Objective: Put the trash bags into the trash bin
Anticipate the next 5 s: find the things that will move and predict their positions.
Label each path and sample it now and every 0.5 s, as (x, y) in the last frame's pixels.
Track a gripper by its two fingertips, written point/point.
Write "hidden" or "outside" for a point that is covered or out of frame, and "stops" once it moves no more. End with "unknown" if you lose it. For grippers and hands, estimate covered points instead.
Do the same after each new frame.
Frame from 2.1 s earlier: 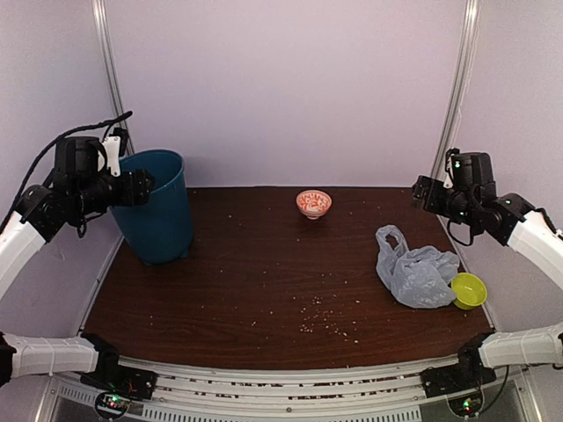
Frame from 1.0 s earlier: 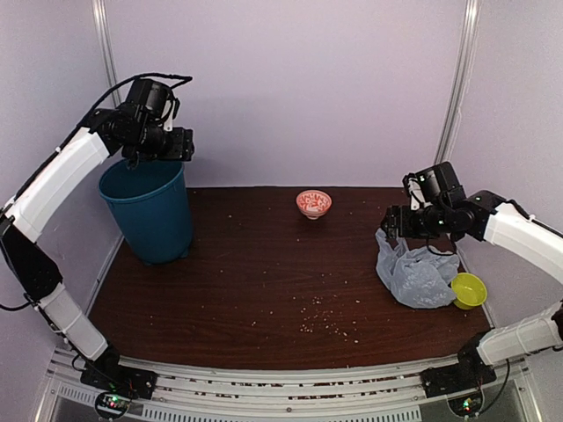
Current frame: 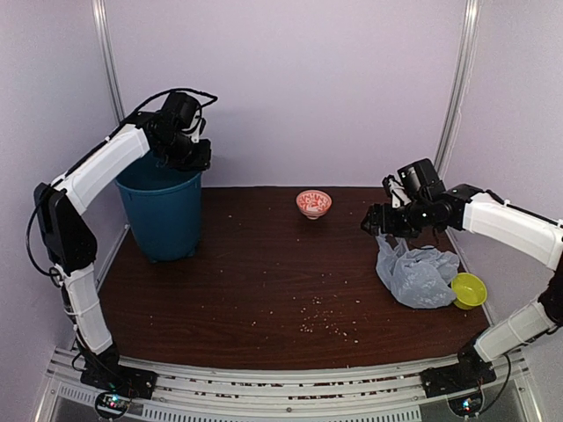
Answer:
teal trash bin: (159, 203) (167, 200) (157, 202) (153, 202) (156, 202) (180, 198) (229, 190) (242, 191) (250, 191) stops
translucent plastic trash bag: (416, 271) (416, 271) (416, 271) (416, 271) (416, 271) (416, 271) (416, 271) (416, 271) (404, 275) (322, 290) (286, 298)
robot's left gripper: (203, 168)/(210, 167) (230, 172)/(230, 172) (240, 159)/(241, 159) (167, 151)/(191, 151) (183, 173)/(196, 174) (221, 174)/(222, 174) (264, 166)/(265, 167) (279, 170)/(288, 171) (257, 155)/(277, 156) (210, 172)/(230, 175) (204, 255)/(220, 257)
robot's right gripper: (361, 227)/(387, 229) (358, 231)/(384, 233) (354, 235)/(380, 238) (351, 235)/(375, 237) (344, 236)/(368, 240) (345, 236)/(368, 239) (354, 229)/(380, 232) (377, 227)/(403, 231) (366, 245)/(388, 246) (281, 292)/(301, 278) (294, 272)/(313, 262)

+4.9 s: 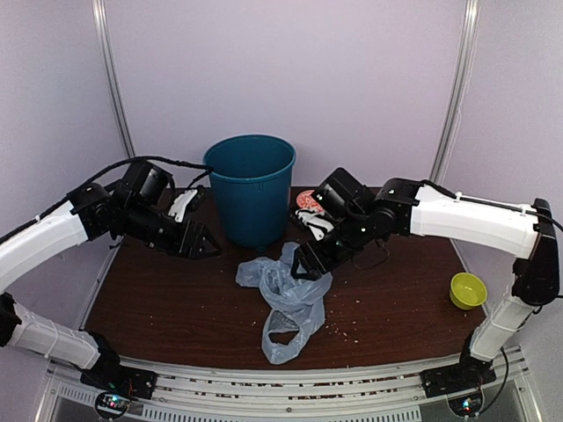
translucent plastic trash bag: (286, 298) (286, 298) (287, 300) (286, 299) (283, 296) (286, 289) (304, 250) (357, 242) (356, 250) (345, 255) (346, 254)
robot's left gripper: (205, 251)/(221, 253) (214, 289)/(228, 290) (219, 298)/(234, 298) (217, 303)/(233, 302) (209, 304)/(226, 304) (206, 305)/(224, 304) (210, 295)/(228, 296) (222, 264)/(240, 264) (240, 254)/(260, 254) (261, 266)/(280, 263) (283, 269)/(302, 267)
robot's right gripper: (294, 275)/(314, 264) (285, 269)/(299, 263) (268, 284)/(286, 275) (254, 292)/(270, 283) (243, 288)/(258, 281) (255, 280)/(257, 279) (318, 172)/(318, 172) (372, 179)/(372, 179) (356, 189)/(356, 189) (339, 193)/(339, 193) (338, 193)/(338, 193)

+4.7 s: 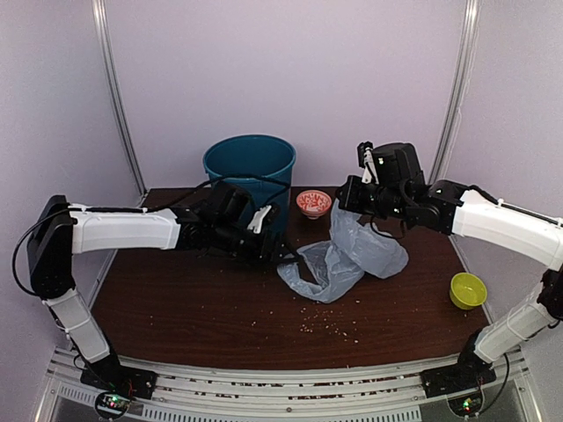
translucent plastic trash bag: (346, 254) (347, 253) (348, 252) (352, 258) (372, 232) (369, 238) (354, 232) (356, 159) (367, 174) (348, 240) (351, 264)
robot's left gripper: (280, 262)/(298, 259) (281, 276)/(302, 274) (272, 284)/(299, 282) (293, 279)/(299, 278) (326, 228)/(326, 228) (316, 145)/(316, 145) (326, 148)/(327, 148) (309, 227)/(309, 227) (321, 76)/(322, 76) (307, 246)/(307, 246) (309, 236)/(309, 236)
robot's right gripper: (338, 193)/(338, 193) (338, 192)/(338, 192) (347, 189)/(347, 189) (363, 217)/(363, 217) (410, 217)/(410, 217) (417, 189)/(418, 189) (422, 122)/(422, 122) (401, 232)/(401, 232) (417, 86)/(417, 87) (410, 242)/(410, 242) (417, 228)/(417, 228)

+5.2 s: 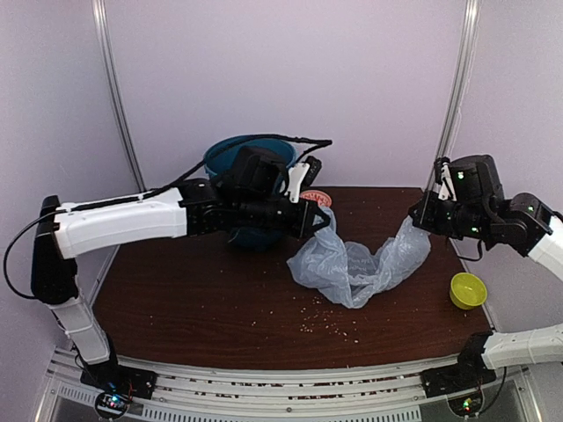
translucent plastic trash bag: (358, 260) (388, 173) (368, 132) (363, 230) (362, 255) (362, 270) (362, 270) (363, 259) (372, 221) (386, 169) (361, 216)
robot's left gripper: (327, 222)/(327, 222) (338, 142)/(338, 142) (330, 148)/(330, 148) (332, 223)/(332, 223) (306, 257)/(307, 257) (308, 260)/(308, 260) (311, 258)/(311, 258) (318, 253)/(318, 253) (326, 272)/(326, 272) (355, 95)/(355, 95) (303, 293)/(303, 293)
robot's right gripper: (411, 211)/(411, 211) (423, 107)/(423, 107) (423, 185)/(423, 185) (394, 210)/(395, 210) (393, 288)/(407, 288) (413, 297)/(432, 311) (398, 335)/(420, 341) (404, 272)/(405, 272) (415, 279)/(415, 279) (413, 78)/(413, 78) (405, 261)/(405, 261)

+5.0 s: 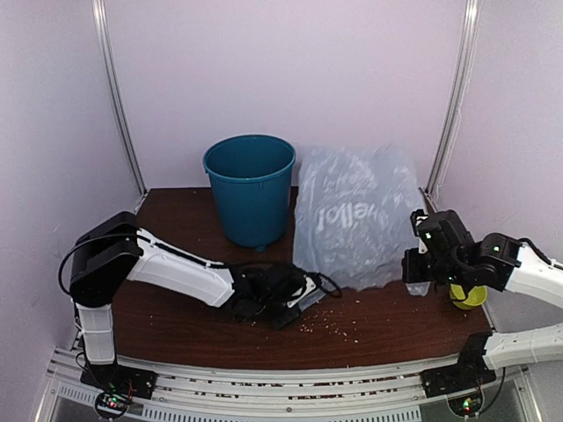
translucent plastic trash bag: (359, 220) (388, 221) (392, 241) (412, 128) (378, 202) (368, 122) (368, 213) (389, 151) (370, 203) (389, 176) (396, 227)
robot's left gripper: (293, 305)/(293, 305) (346, 176)/(346, 176) (321, 235)/(321, 235) (336, 90)/(336, 90) (318, 264)/(318, 264) (289, 28)/(289, 28) (322, 188)/(322, 188) (315, 16)/(315, 16) (297, 294)/(297, 295) (293, 109)/(294, 109) (325, 153)/(325, 153)
robot's right gripper: (405, 261)/(405, 261) (423, 160)/(423, 160) (422, 227)/(422, 227) (441, 51)/(441, 51) (416, 264)/(416, 264) (463, 77)/(463, 77) (429, 161)/(429, 161) (508, 17)/(508, 17) (432, 268)/(432, 268) (445, 144)/(445, 144) (436, 111)/(436, 111)

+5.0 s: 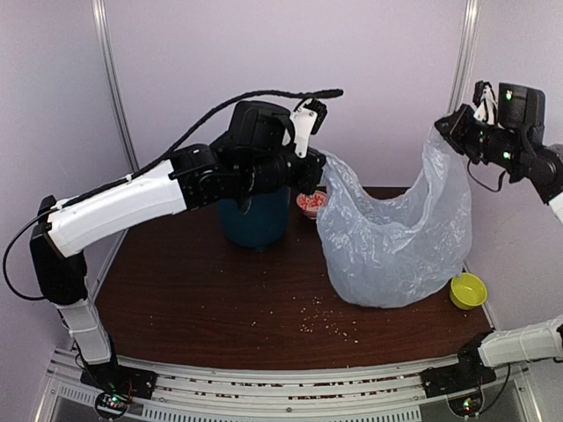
translucent plastic trash bag: (396, 232) (395, 149) (375, 197) (398, 205) (389, 215) (390, 214) (401, 208) (402, 212) (402, 218) (403, 222) (403, 225)
robot's left gripper: (322, 161)/(322, 161) (318, 116)/(318, 116) (332, 193)/(332, 193) (316, 148)/(317, 148) (306, 155)/(322, 162) (265, 140)/(300, 154) (184, 143)/(213, 142) (178, 159)/(202, 153) (178, 163)/(200, 158) (190, 157)/(208, 150) (197, 165)/(209, 161)
robot's right gripper: (437, 123)/(437, 123) (474, 101)/(474, 101) (443, 152)/(443, 152) (425, 146)/(425, 146) (435, 120)/(435, 120) (435, 119)/(435, 119) (439, 122)/(439, 122) (438, 129)/(438, 129) (437, 138)/(437, 138) (436, 141)/(436, 142) (433, 146)/(434, 146)

